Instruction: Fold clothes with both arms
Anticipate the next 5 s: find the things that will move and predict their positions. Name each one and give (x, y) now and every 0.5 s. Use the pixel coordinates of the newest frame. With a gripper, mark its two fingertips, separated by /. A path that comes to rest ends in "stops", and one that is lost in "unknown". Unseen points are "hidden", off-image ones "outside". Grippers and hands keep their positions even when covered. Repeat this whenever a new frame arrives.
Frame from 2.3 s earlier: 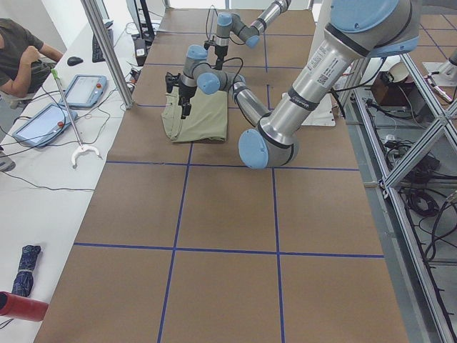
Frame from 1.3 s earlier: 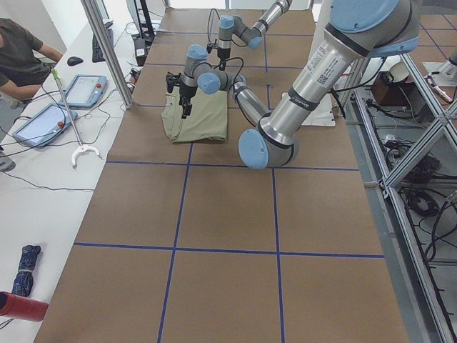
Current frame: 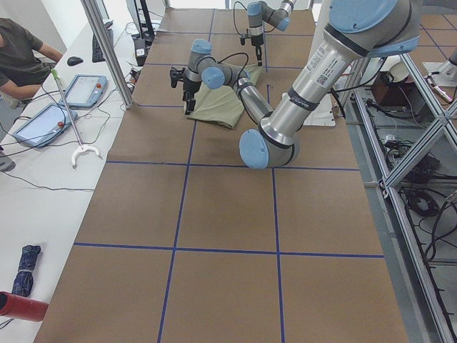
olive green shirt: (222, 96) (231, 93) (240, 89) (248, 86) (249, 86) (249, 86) (249, 86) (249, 86) (247, 86) (244, 88) (236, 93)
robot's left gripper: (187, 114)/(185, 102) (187, 113)/(185, 100) (192, 110)/(190, 97) (221, 109)/(218, 97) (249, 110)/(244, 98) (250, 116)/(245, 104) (250, 118)/(245, 107) (250, 118)/(245, 109) (247, 114)/(247, 113) (236, 115)/(236, 114) (215, 123)/(215, 122)
robot's right gripper: (261, 66)/(261, 66) (288, 63)/(288, 63) (292, 62)/(290, 60) (269, 52)/(268, 49) (256, 45)/(256, 43) (254, 44)/(255, 42) (254, 45)/(254, 43) (254, 45)/(254, 43) (253, 45)/(254, 43) (252, 46)/(253, 44) (250, 47)/(251, 45)

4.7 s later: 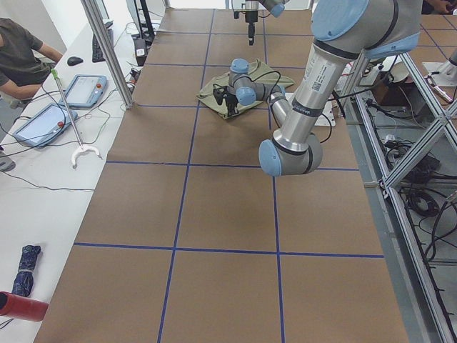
olive green shirt: (243, 88) (233, 96) (223, 103) (212, 106) (203, 107) stops
robot's left gripper: (230, 116)/(230, 116) (208, 126)/(208, 125) (185, 125)/(185, 124) (162, 117)/(162, 117) (155, 115)/(155, 112) (154, 121)/(156, 108) (169, 123)/(170, 108) (185, 122)/(186, 107) (190, 121)/(191, 107) stops
robot's right gripper: (251, 46)/(252, 44) (250, 47)/(251, 45) (249, 47)/(250, 45) (249, 47)/(250, 46) (249, 47)/(250, 46) (247, 49)/(248, 47) (241, 58)/(241, 55) (239, 74)/(237, 69) (241, 87)/(237, 80) (244, 91)/(239, 85) (245, 92)/(242, 89)

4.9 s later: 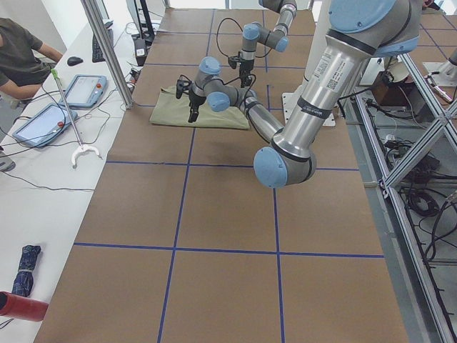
olive green shirt: (202, 108) (202, 108) (202, 108) (203, 108) (205, 105) (208, 103) stops
robot's left gripper: (190, 122)/(191, 107) (191, 122)/(192, 107) (192, 122)/(193, 107) (192, 122)/(193, 108) (193, 123)/(194, 108) (194, 123)/(195, 109) (196, 123)/(197, 109) (212, 120)/(211, 106) (241, 115)/(236, 101) (250, 119)/(243, 107) (253, 121)/(245, 110)
robot's right gripper: (245, 92)/(242, 89) (245, 92)/(242, 89) (244, 91)/(242, 89) (243, 90)/(243, 90) (246, 85)/(246, 85) (251, 79)/(251, 79) (251, 77)/(250, 76) (248, 75)/(244, 69) (246, 73)/(242, 66) stops

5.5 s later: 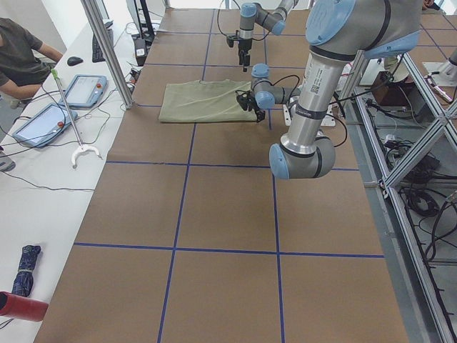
robot's left gripper: (258, 122)/(250, 111) (258, 122)/(250, 112) (256, 122)/(250, 113) (255, 119)/(252, 115) (254, 117)/(253, 116) (254, 114)/(254, 113) stops
robot's right gripper: (245, 73)/(241, 66) (245, 72)/(241, 66) (244, 72)/(241, 66) (244, 72)/(241, 66) (244, 72)/(241, 66) (248, 76)/(248, 70) (251, 83)/(256, 77) (250, 85)/(257, 78) (250, 90)/(256, 82) stops

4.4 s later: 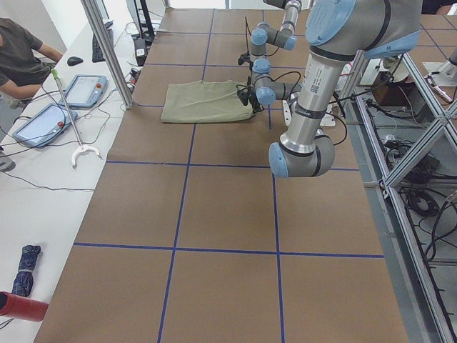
olive green shirt: (210, 102) (210, 102) (210, 102) (210, 102) (211, 102) (211, 102) (222, 102) (230, 103) (228, 104) (226, 105) (223, 106)
robot's left gripper: (254, 113)/(254, 112) (254, 113)/(254, 112) (254, 113)/(254, 113) (254, 114)/(254, 113) (254, 114)/(254, 113) (255, 113)/(254, 112) (265, 107)/(265, 106) (278, 100)/(278, 99) (272, 97)/(272, 96) (248, 100)/(248, 100) (233, 104)/(233, 103)
robot's right gripper: (251, 91)/(257, 83) (251, 91)/(258, 83) (252, 91)/(257, 85) (253, 91)/(256, 87) (253, 89)/(253, 88) (252, 87)/(253, 87) (260, 82)/(261, 82) (274, 74)/(274, 74) (264, 74)/(265, 74) (243, 75)/(244, 75) (227, 78)/(227, 78)

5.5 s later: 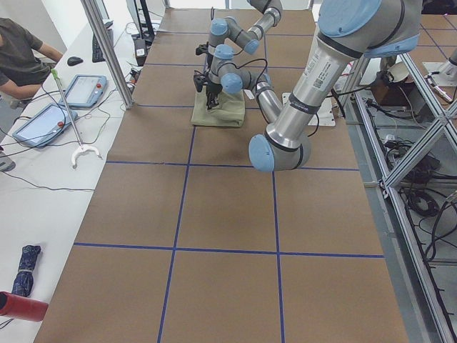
robot's left gripper: (209, 109)/(208, 107) (190, 120)/(187, 108) (185, 121)/(185, 107) (165, 149)/(173, 134) (169, 197)/(182, 180) (185, 224)/(198, 204) (197, 243)/(207, 220) (203, 252)/(212, 229) (204, 254)/(213, 230) (206, 254)/(214, 230) (211, 249)/(214, 224)
robot's right gripper: (210, 85)/(211, 84) (196, 80)/(203, 75) (188, 63)/(195, 57) (190, 31)/(191, 24) (210, 13)/(208, 6) (221, 10)/(219, 4) (225, 9)/(224, 3) (226, 9)/(225, 3) (230, 7)/(229, 2) stops

